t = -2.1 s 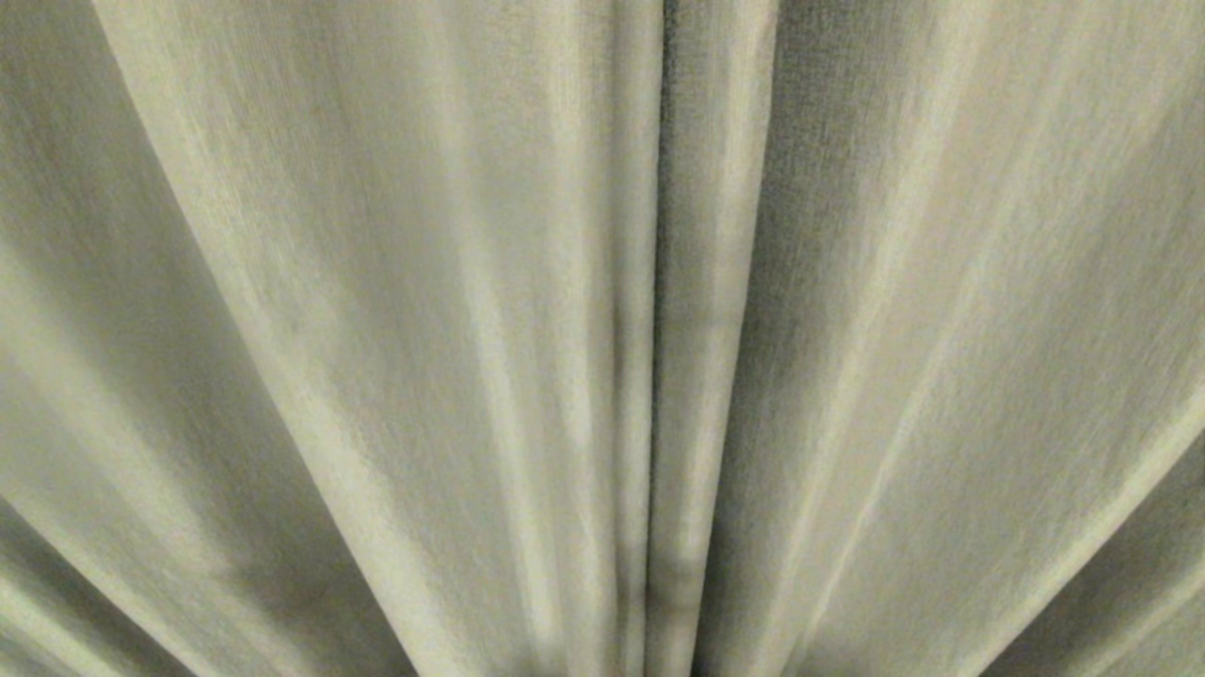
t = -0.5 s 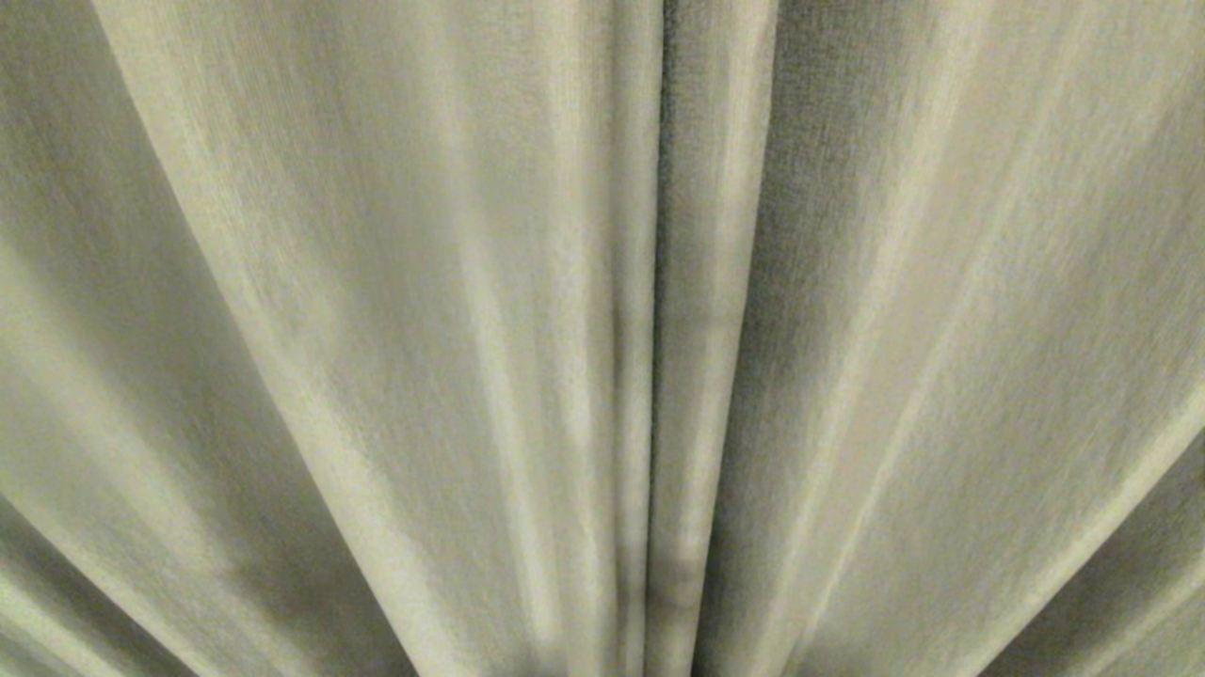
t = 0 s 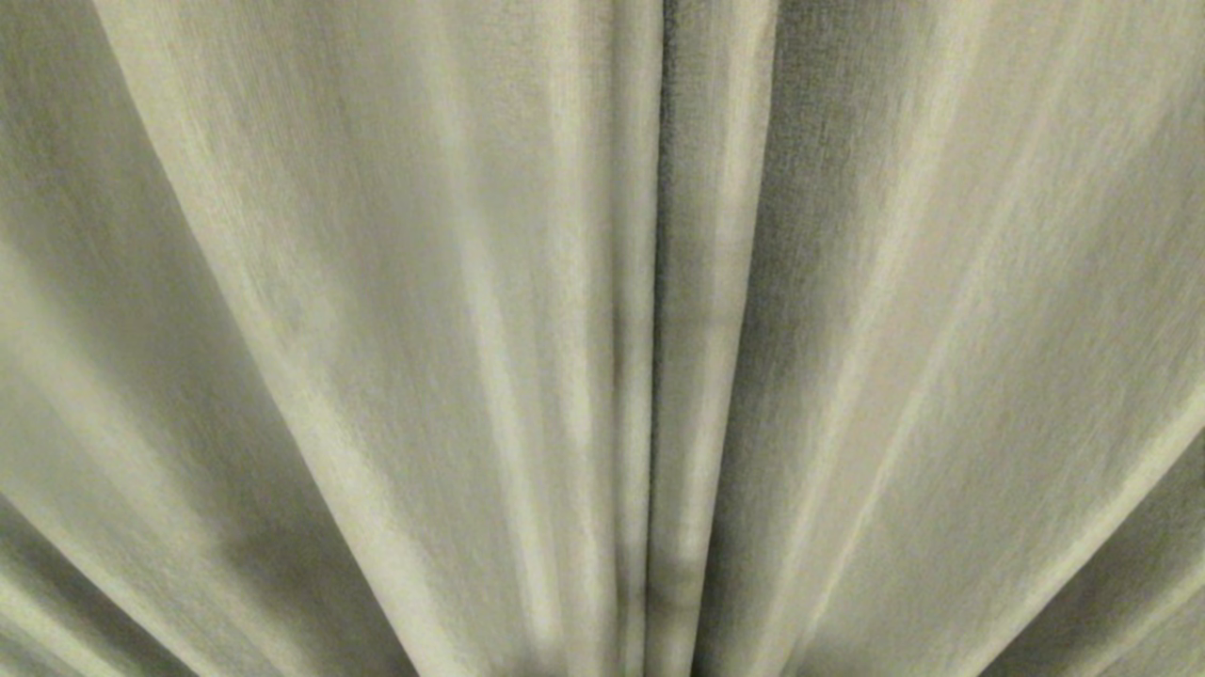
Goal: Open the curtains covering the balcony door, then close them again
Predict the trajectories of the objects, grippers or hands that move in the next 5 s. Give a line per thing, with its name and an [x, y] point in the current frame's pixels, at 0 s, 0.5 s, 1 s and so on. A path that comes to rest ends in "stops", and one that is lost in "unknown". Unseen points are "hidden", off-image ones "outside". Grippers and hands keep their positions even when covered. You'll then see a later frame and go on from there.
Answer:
robot's left gripper: outside outside outside outside outside [10, 134] [99, 78] [143, 82] [98, 63] [55, 30] outside

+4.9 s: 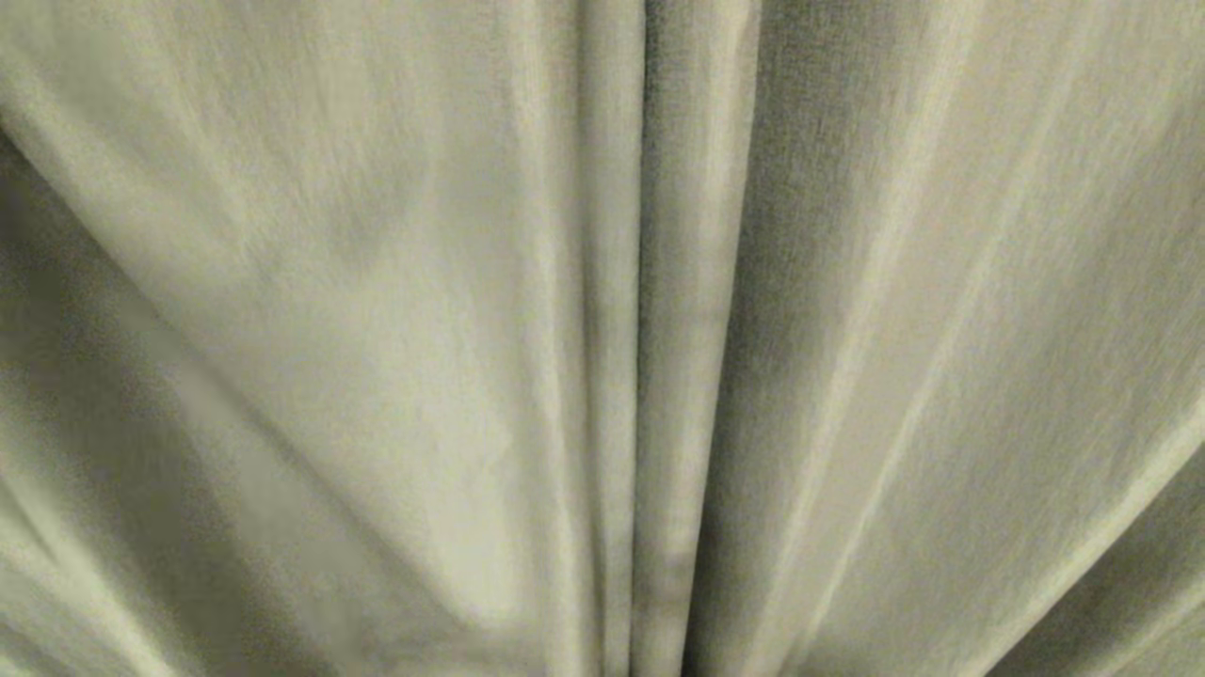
beige curtain: [316, 338] [302, 338] [284, 338] [225, 352] [196, 363] [192, 368] [126, 427] [121, 460] [129, 461] [125, 496] [114, 542]
beige curtain: [921, 338] [906, 338] [889, 337] [894, 335] [927, 347] [976, 362] [1049, 399] [1082, 464] [1089, 476] [1106, 531] [1125, 596]

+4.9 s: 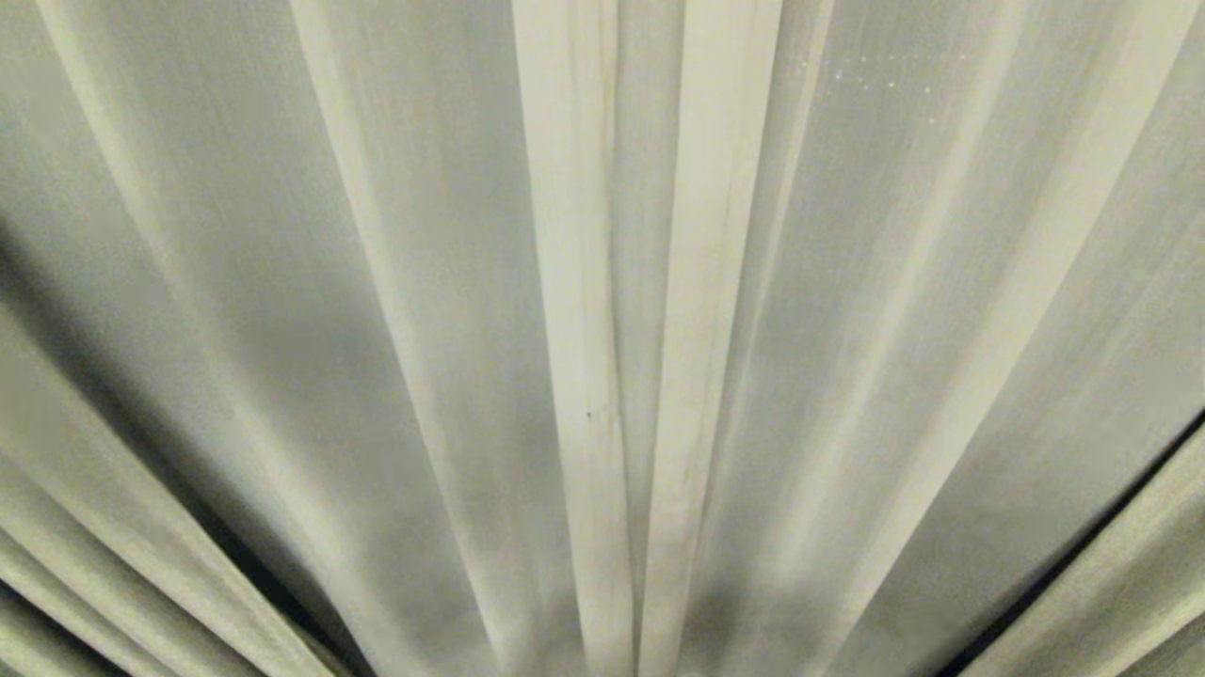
beige curtain: [117, 538] [94, 571] [73, 602] [62, 615] [60, 624] [56, 630] [45, 638] [33, 648] [22, 656] stops
beige curtain: [1124, 594] [1132, 607] [1138, 617] [1139, 620] [1143, 626] hidden hidden hidden hidden hidden hidden
robot's left gripper: outside outside outside outside [104, 585] outside outside stops

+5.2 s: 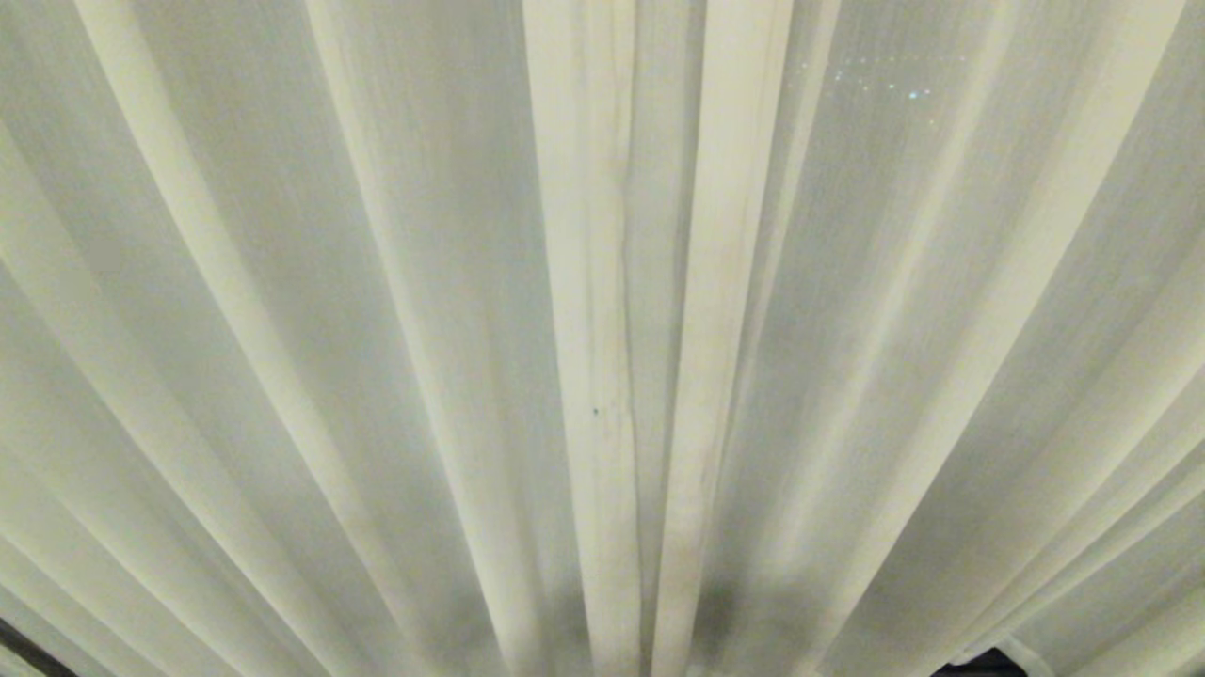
robot's left gripper: outside outside outside outside outside outside outside outside [355, 115] [560, 37] [614, 42]

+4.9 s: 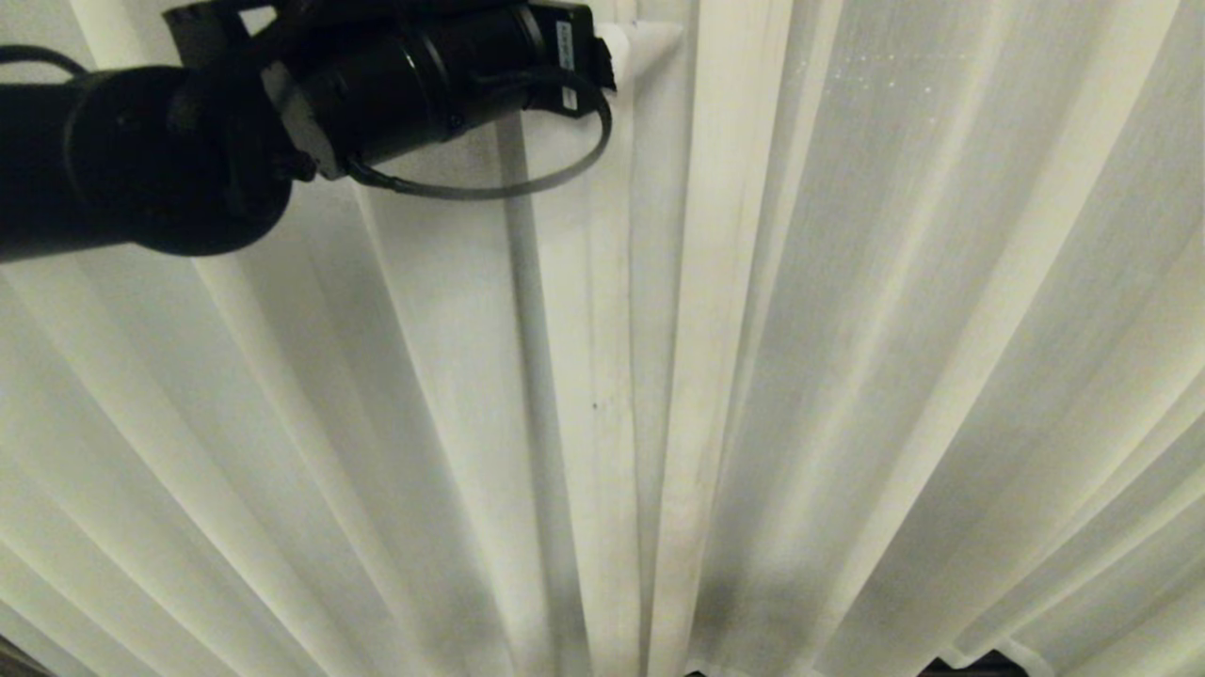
white sheer curtain: [316, 337] [316, 340] [307, 346] [265, 361] [194, 382] [173, 392] [155, 400] [158, 399] [161, 397] stops
white sheer curtain: [915, 335] [915, 335] [904, 333] [858, 325] [785, 320] [761, 319] [740, 318] [744, 318] [747, 318] stops
robot's left gripper: [607, 29] [618, 60] [577, 46] outside outside [105, 10] [60, 38] [75, 61] [116, 87] [126, 87] [117, 93]

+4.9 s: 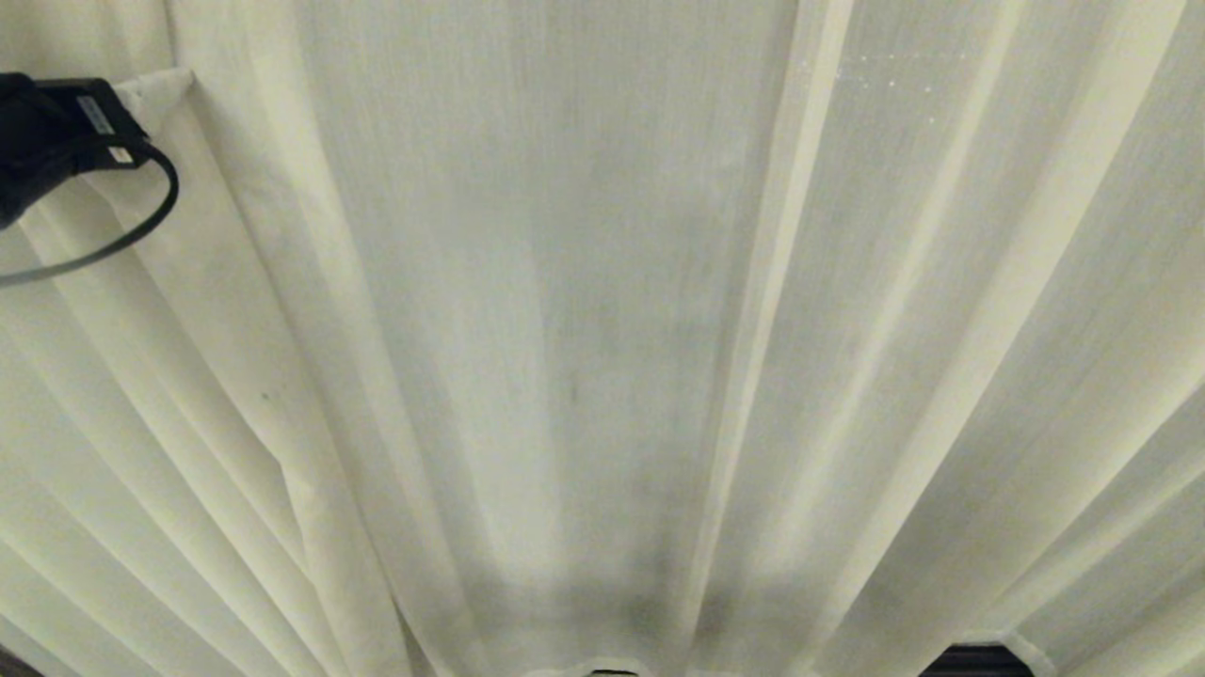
white sheer curtain: [166, 391] [166, 388] [184, 371] [203, 362] [215, 361] [220, 361] [224, 361] [221, 361] [201, 367] stops
white sheer curtain: [753, 320] [757, 321] [798, 323] [848, 326] [855, 325] [846, 325] [842, 325] [840, 325] [843, 325] [845, 325] [884, 331]
robot's left gripper: [119, 91] [94, 145] [60, 210] [42, 160] [117, 36] [191, 4] [237, 38] [235, 51] [168, 47] [155, 36] [155, 49]

